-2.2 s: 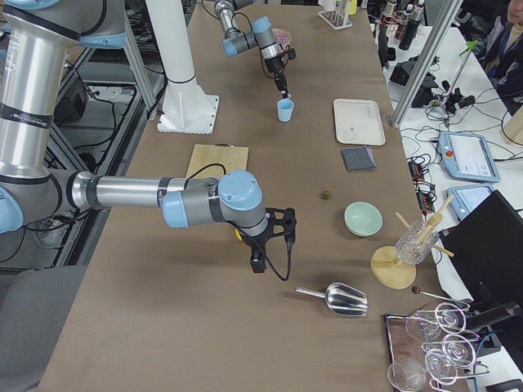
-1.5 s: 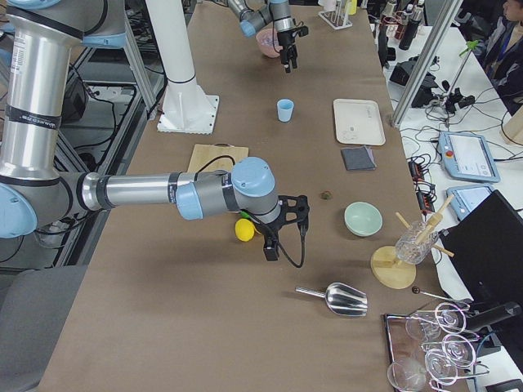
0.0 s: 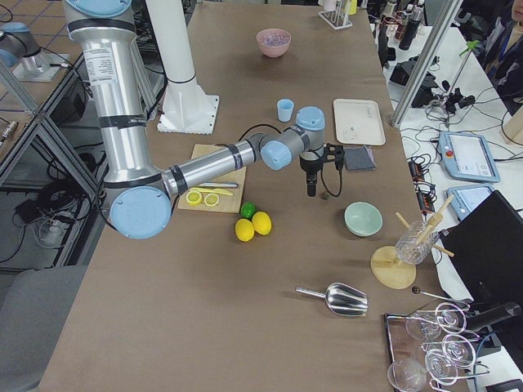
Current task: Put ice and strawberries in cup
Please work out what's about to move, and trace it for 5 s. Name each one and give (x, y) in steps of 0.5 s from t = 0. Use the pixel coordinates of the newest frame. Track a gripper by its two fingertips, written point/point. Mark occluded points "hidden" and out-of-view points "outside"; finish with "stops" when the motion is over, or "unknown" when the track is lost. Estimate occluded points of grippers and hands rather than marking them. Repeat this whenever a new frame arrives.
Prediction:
small strawberry: (325, 195) (325, 195) (325, 195) (325, 195) (325, 196) (324, 189) (323, 171) (322, 152) hidden hidden hidden
robot's right gripper: (313, 177)/(312, 196) (321, 181)/(322, 198) (326, 186)/(327, 203) (325, 187)/(326, 203) (325, 190)/(326, 202) (326, 191)/(326, 201) (330, 182)/(330, 188) (328, 153)/(329, 160) (304, 116)/(303, 122) (286, 104)/(285, 109) (280, 104)/(279, 109)

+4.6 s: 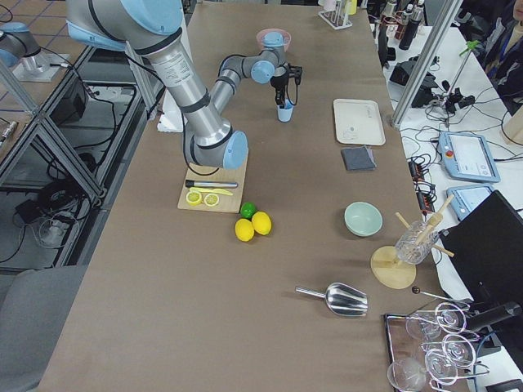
robot's right gripper: (284, 104)/(283, 109) (280, 103)/(279, 108) (283, 96)/(281, 108) (292, 95)/(288, 109) (308, 120)/(305, 135) (314, 162)/(319, 181) (292, 222)/(301, 245) (271, 250)/(274, 278) (271, 251)/(269, 279) stops

